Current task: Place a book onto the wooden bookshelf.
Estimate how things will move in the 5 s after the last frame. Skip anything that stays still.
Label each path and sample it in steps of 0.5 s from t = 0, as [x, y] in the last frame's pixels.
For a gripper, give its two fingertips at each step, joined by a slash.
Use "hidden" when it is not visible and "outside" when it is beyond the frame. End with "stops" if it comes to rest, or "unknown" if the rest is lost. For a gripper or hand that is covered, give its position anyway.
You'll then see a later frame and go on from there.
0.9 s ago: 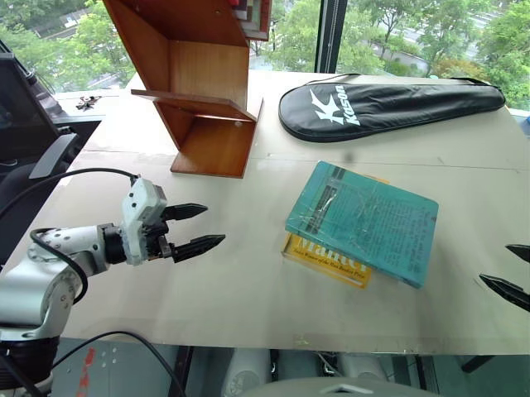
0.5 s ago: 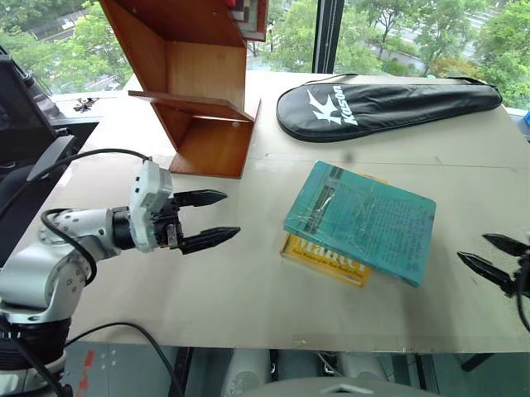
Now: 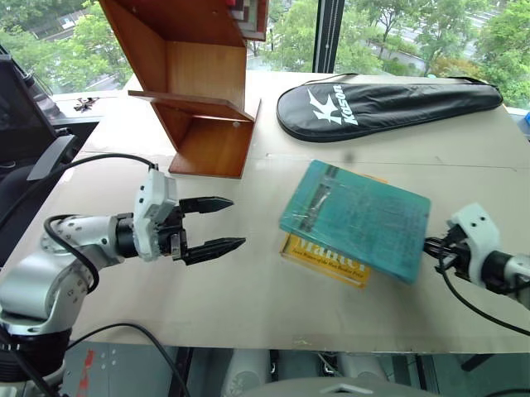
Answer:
teal book: [358, 217] [317, 200] [317, 200] [318, 200] [320, 200] [301, 172] [258, 124] [214, 76] [197, 62] [189, 84] [184, 84]
yellow paperback book: [338, 222] [330, 221] [330, 221] [331, 221] [333, 221] [331, 220] [330, 221] [329, 222] [327, 222] [324, 219] [320, 218]
left gripper: [234, 203]/[246, 239] [229, 213]/[245, 246] [258, 213]/[258, 237] [272, 206]/[267, 227] [284, 199]/[277, 216] [274, 166]/[268, 183] [243, 113]/[239, 133] [213, 61]/[211, 82] [207, 46]/[205, 69] [207, 73]/[205, 95] [200, 70]/[199, 98]
right gripper: [394, 227]/[386, 241] [345, 218]/[338, 232] [386, 219]/[373, 256] [403, 216]/[385, 262] [407, 213]/[384, 256] [414, 191]/[390, 231] [417, 166]/[393, 206] [420, 141]/[397, 181] [424, 121]/[400, 161] [429, 107]/[403, 147] [418, 95]/[401, 141]

